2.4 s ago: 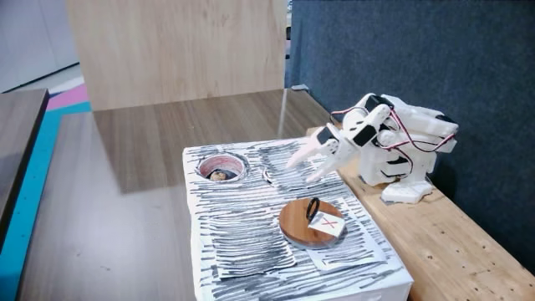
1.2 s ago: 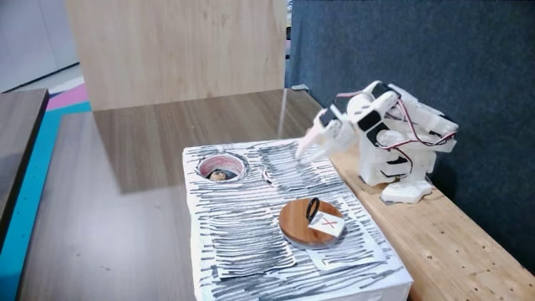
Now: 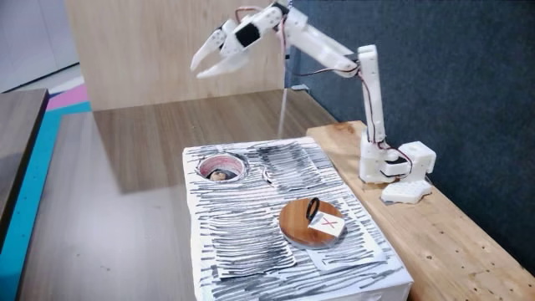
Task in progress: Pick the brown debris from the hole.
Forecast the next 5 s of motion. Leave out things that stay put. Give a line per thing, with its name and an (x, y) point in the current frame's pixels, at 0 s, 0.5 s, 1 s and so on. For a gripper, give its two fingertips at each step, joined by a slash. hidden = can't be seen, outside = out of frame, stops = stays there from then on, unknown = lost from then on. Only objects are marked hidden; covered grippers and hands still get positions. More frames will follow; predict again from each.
gripper: (192, 77)/(190, 74) (192, 114)/(190, 112) (211, 140)/(208, 139) (218, 158)/(215, 157) (221, 166)/(210, 164) (229, 180)/(217, 178) (218, 177)/(205, 174) (222, 184)/(206, 181) (226, 192)/(212, 190) (226, 191)/(226, 191) (226, 191)/(224, 191)

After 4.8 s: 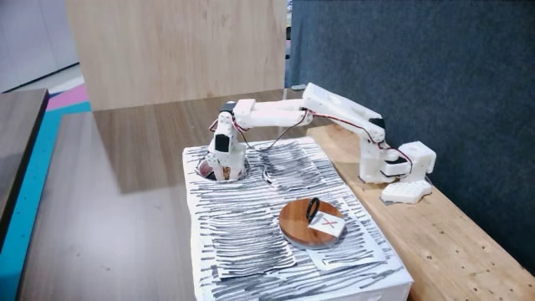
brown crumpled debris: (226, 175) (225, 174) (224, 173) (223, 171) (224, 171) (226, 171) (212, 116) (217, 113) (227, 125) (227, 127) (222, 162)
gripper: (226, 191)/(226, 191) (226, 191)/(222, 191) (226, 191)/(210, 189) (233, 178)/(218, 175) (232, 176)/(222, 174) (233, 174)/(230, 173) (212, 118)/(210, 117) (221, 128)/(218, 127) (225, 133)/(222, 132) (225, 135)/(222, 134) (225, 136)/(214, 133)

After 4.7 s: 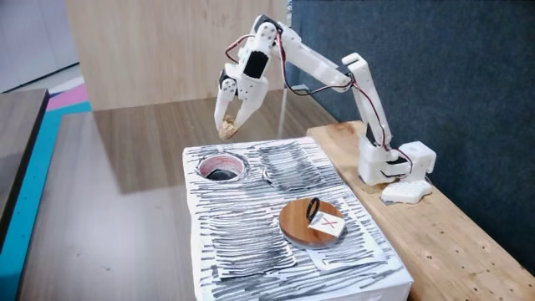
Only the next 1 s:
brown crumpled debris: (227, 127) (219, 185) (220, 184)
gripper: (225, 135)/(222, 134) (225, 136)/(209, 132) (225, 136)/(208, 132)

